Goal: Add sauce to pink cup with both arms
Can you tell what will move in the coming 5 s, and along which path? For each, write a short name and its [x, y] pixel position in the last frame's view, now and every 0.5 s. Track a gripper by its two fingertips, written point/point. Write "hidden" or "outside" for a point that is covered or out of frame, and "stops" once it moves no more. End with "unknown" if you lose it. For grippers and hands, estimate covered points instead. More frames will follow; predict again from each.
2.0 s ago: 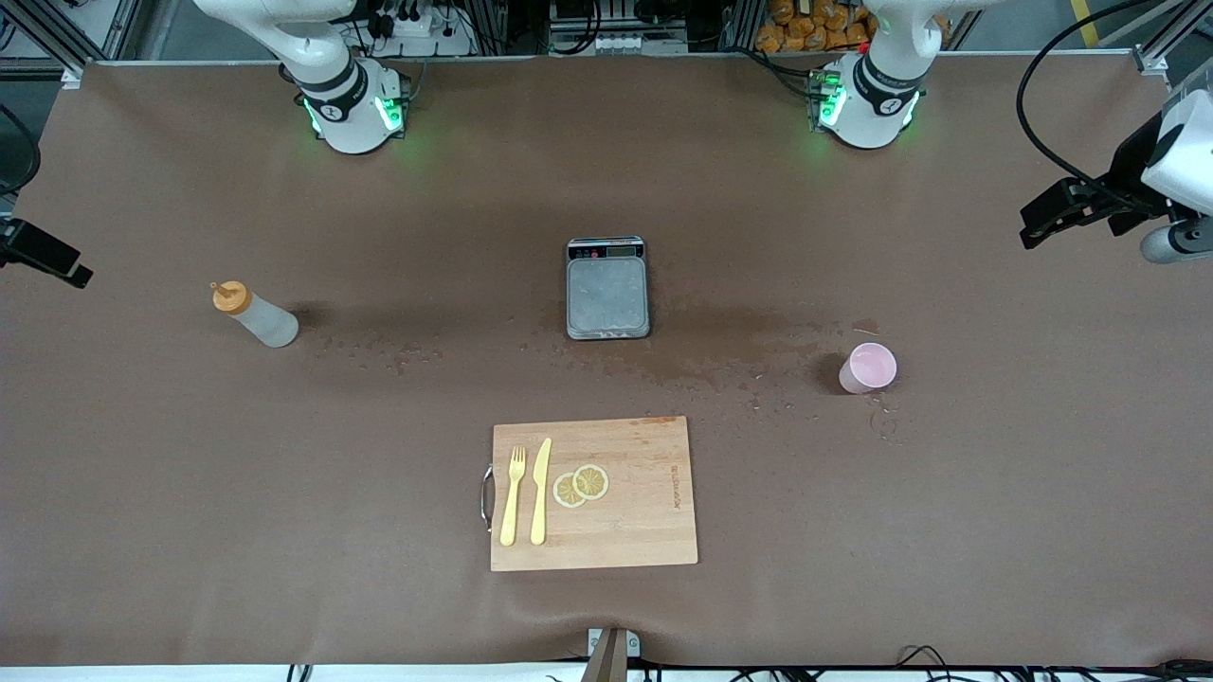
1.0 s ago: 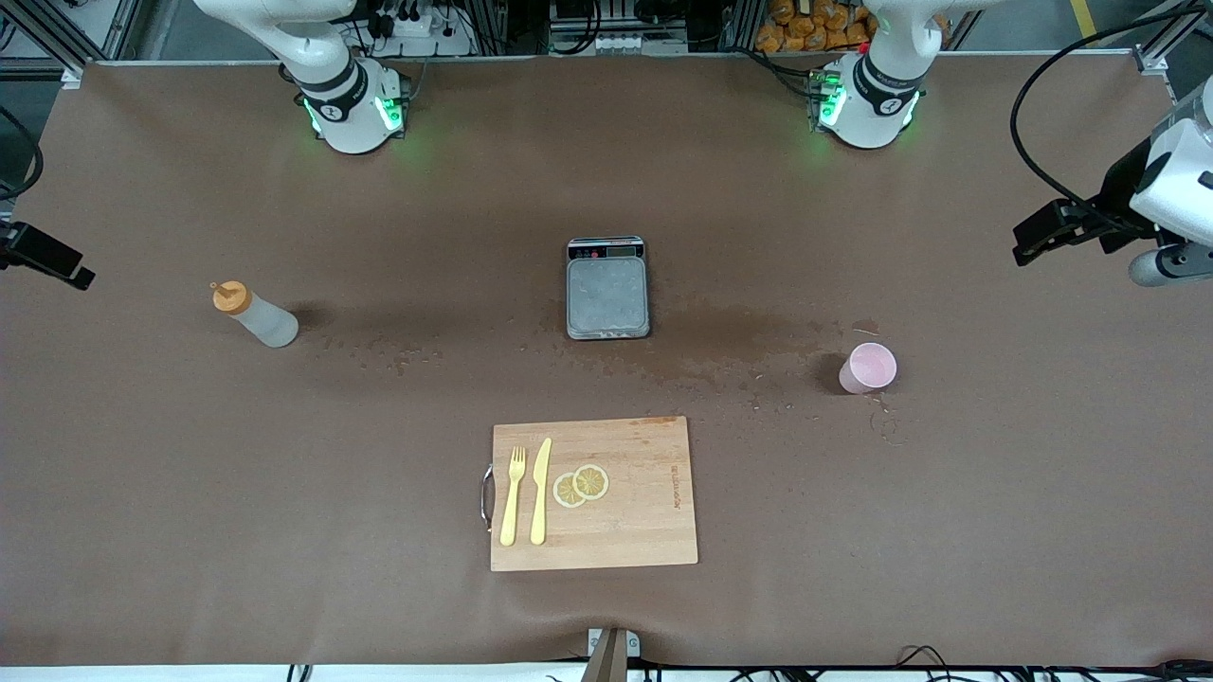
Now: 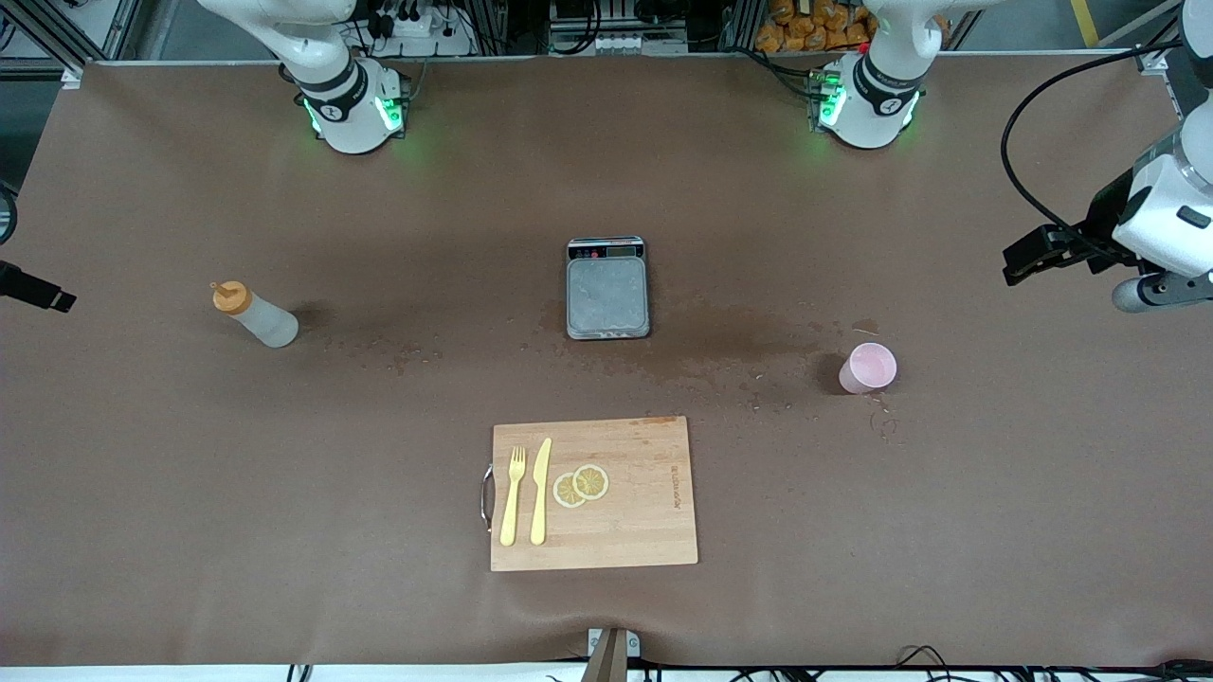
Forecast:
pink cup: [868, 368] [868, 368] [868, 368] [868, 368] [868, 368] [868, 368] [868, 368] [868, 368] [866, 369] [863, 372] [821, 364]
robot's left gripper: [1010, 279]/[1086, 268] [1008, 284]/[1084, 272] [1003, 295]/[1076, 283] [993, 304]/[1063, 292] [960, 328]/[1024, 318] [912, 342]/[968, 334] [878, 349]/[927, 339] [865, 362]/[908, 352] [870, 360]/[885, 356] [880, 366]/[882, 366] [835, 359]/[837, 359]
robot's right gripper: [2, 278]/[68, 303] [9, 279]/[67, 309] [32, 284]/[70, 320] [80, 289]/[103, 331] [130, 296]/[138, 339] [176, 304]/[179, 347] [213, 305]/[217, 347] [228, 299]/[232, 341] [244, 297]/[250, 339] [251, 293]/[259, 334] [258, 297]/[263, 323]

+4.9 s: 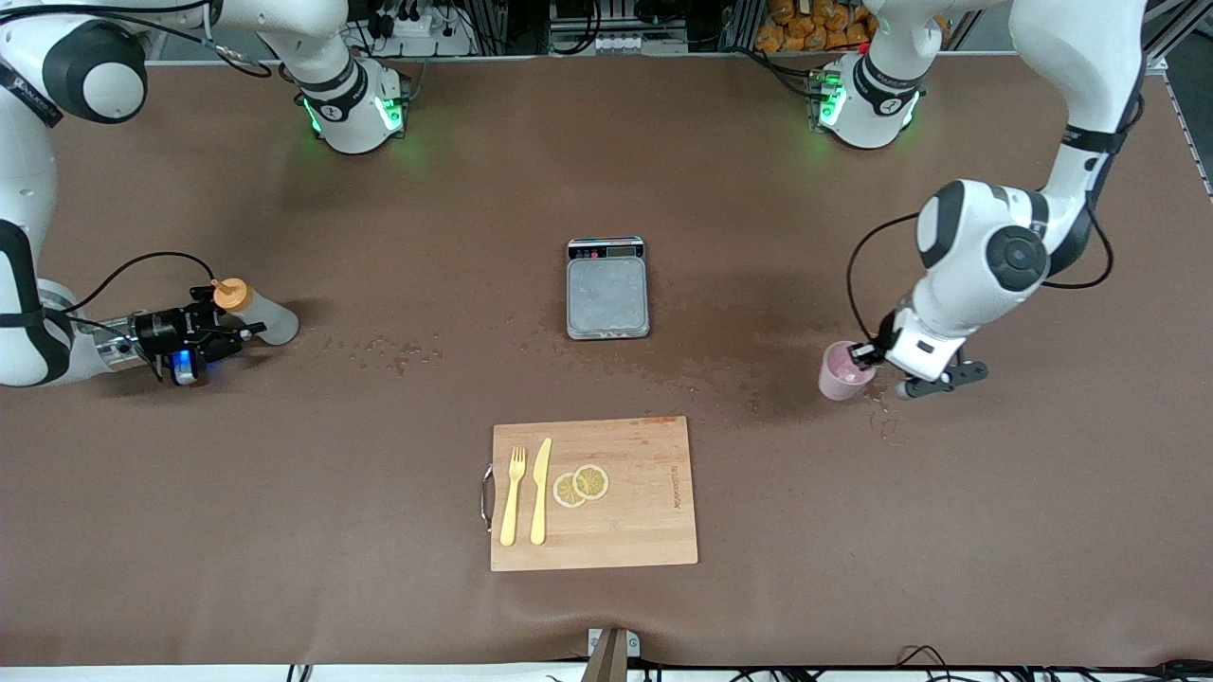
pink cup: [845, 371] [757, 346] [662, 306] [628, 297] [607, 292] stops
sauce bottle with orange cap: [258, 313] [258, 311] [250, 315] [247, 318] [247, 320] [251, 320] [264, 319] [285, 316] [342, 315] [397, 309] [439, 299]
robot's left gripper: [863, 366]/[865, 366] [768, 338]/[770, 337] [675, 294]/[676, 293] [632, 284]/[634, 283] [620, 275]/[622, 274] [616, 279]/[617, 278] [603, 292]/[627, 274] [663, 325]/[706, 293] [770, 350]/[824, 322] [852, 365]/[913, 341] [903, 353]/[970, 332]
robot's right gripper: [257, 296]/[263, 325] [259, 300]/[263, 320] [250, 303]/[254, 322] [243, 306]/[249, 327] [247, 306]/[256, 330] [247, 307]/[258, 333] [263, 305]/[276, 332] [288, 302]/[300, 329] [341, 298]/[351, 326] [390, 294]/[396, 322] [447, 277]/[449, 305]

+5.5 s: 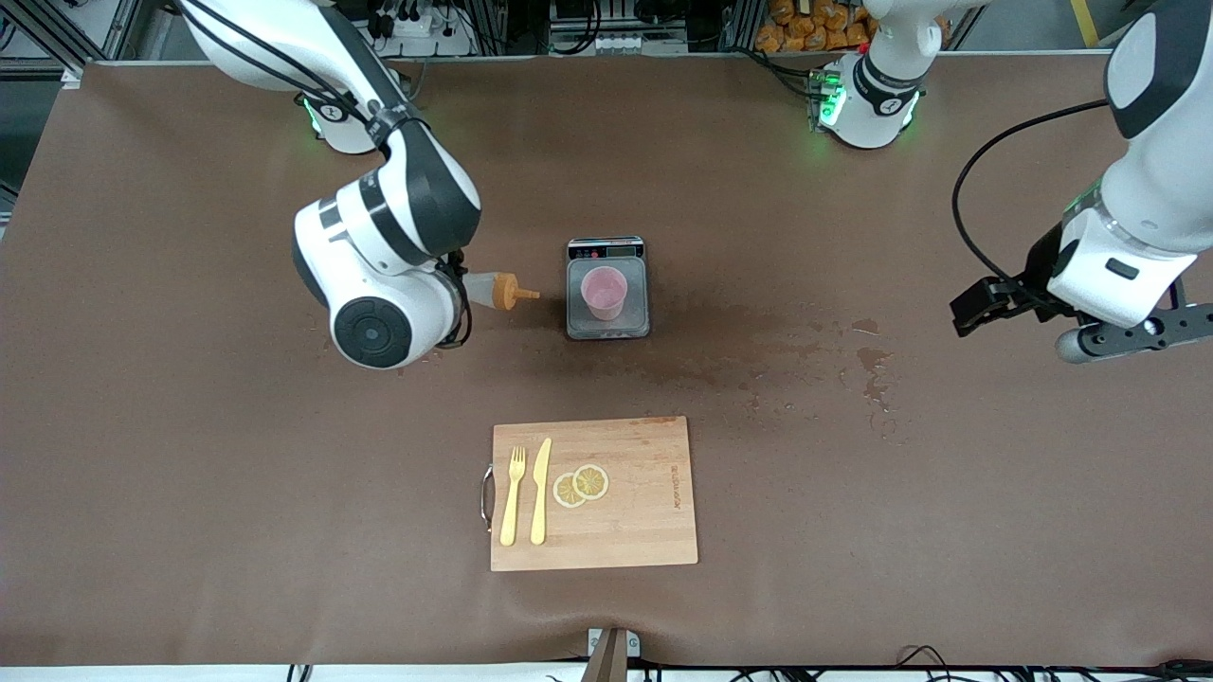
sauce bottle with orange cap: [476, 288] [493, 272] [502, 264] [504, 261] [501, 260] [476, 276] [421, 286] [364, 287] [323, 291] [292, 295] [269, 301]
robot's left gripper: [963, 328]/[1037, 315] [1022, 307]/[1098, 296] [1016, 296]/[1090, 286] stops
robot's right gripper: [462, 269]/[460, 296] [475, 252]/[472, 278] [493, 242]/[489, 268] [480, 253]/[476, 275] [478, 255]/[474, 275] [462, 265]/[461, 286] [411, 268]/[413, 290] [344, 271]/[352, 295] [316, 276]/[326, 300] [292, 280]/[303, 303] [266, 287]/[277, 310]

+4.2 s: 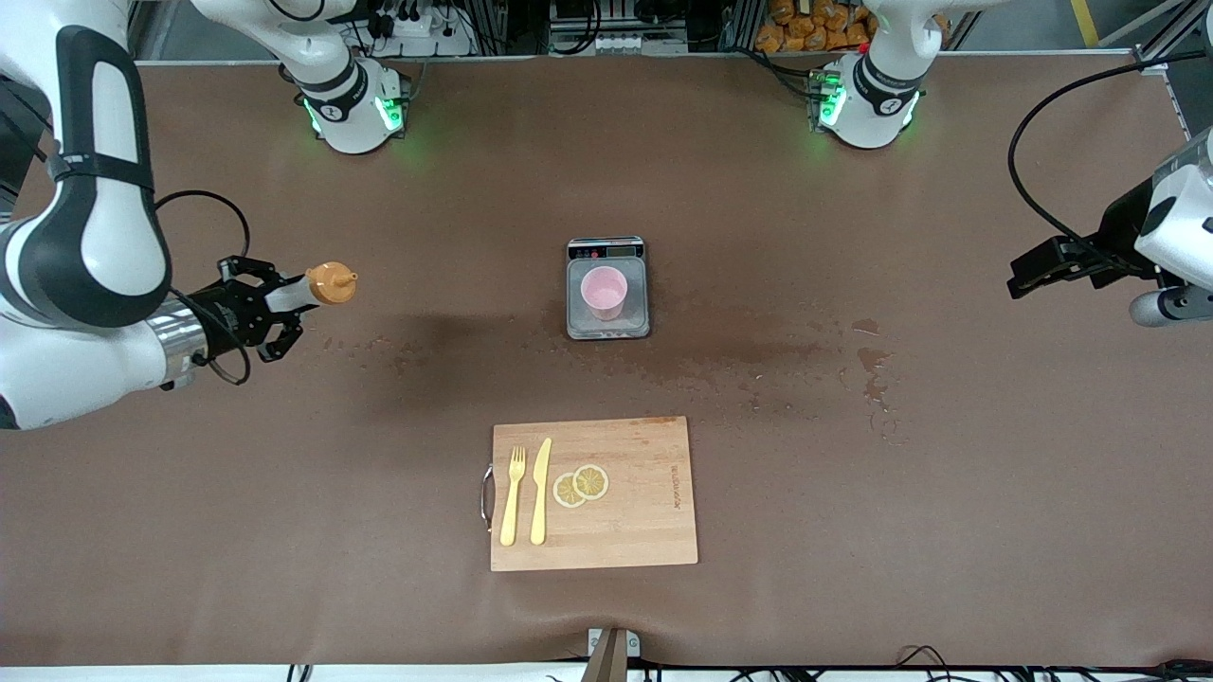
sauce bottle with orange cap: [307, 292] [284, 298] [260, 304] [235, 318] [230, 325] [252, 319] [274, 313] [282, 312] stops
robot's right gripper: [303, 278]/[313, 302] [282, 282]/[293, 305] [257, 294]/[269, 316] [237, 307]/[246, 329] [227, 314]/[235, 334] [250, 312]/[256, 330] [274, 302]/[281, 321] [278, 298]/[286, 319] [282, 300]/[289, 322] [273, 298]/[285, 333] [243, 314]/[254, 356]

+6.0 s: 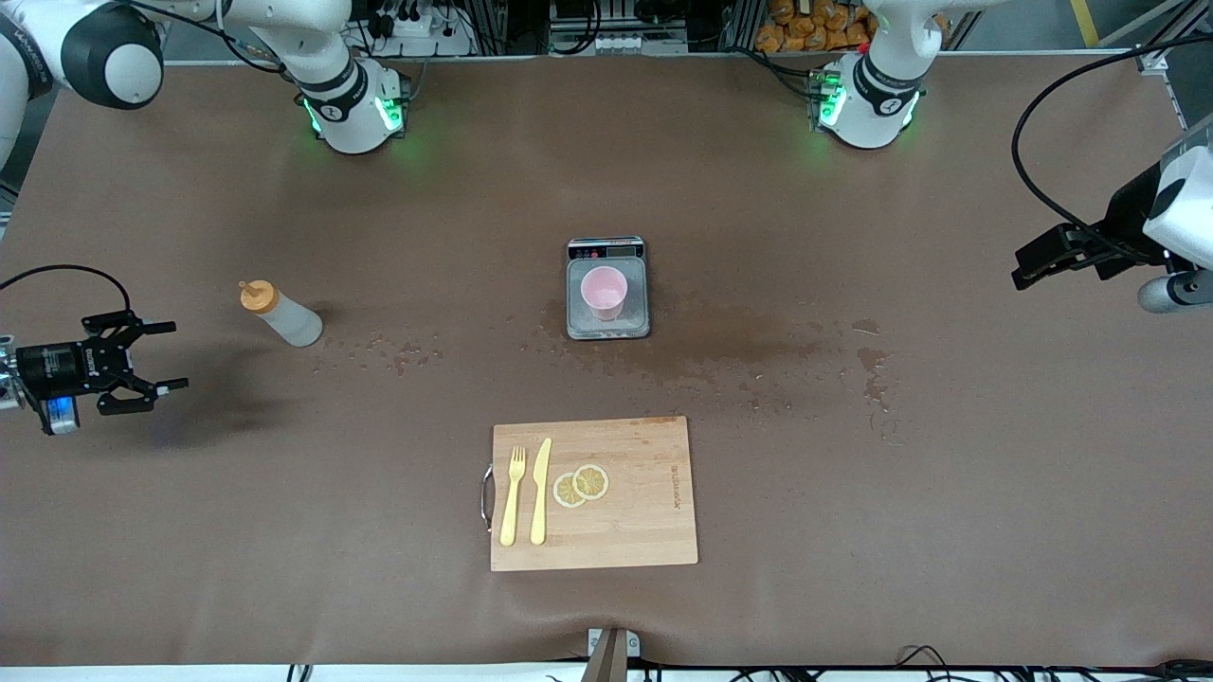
robot's left gripper: [1019, 283]/[1095, 273] [1022, 272]/[1099, 262] [1023, 270]/[1100, 260] [1023, 270]/[1100, 260] [1022, 271]/[1099, 260] [1023, 273]/[1100, 263] [1024, 273]/[1100, 263] [1023, 273]/[1100, 263] [1026, 270]/[1103, 260] [1032, 266]/[1110, 256] [1031, 257]/[1109, 247]
robot's right gripper: [177, 329]/[188, 380] [176, 323]/[192, 377] [177, 309]/[213, 353] [119, 306]/[178, 330] [81, 300]/[142, 316] [47, 286]/[115, 303] [81, 298]/[150, 311] [63, 282]/[136, 292] [55, 268]/[129, 278] [74, 279]/[147, 287] [73, 279]/[146, 287]

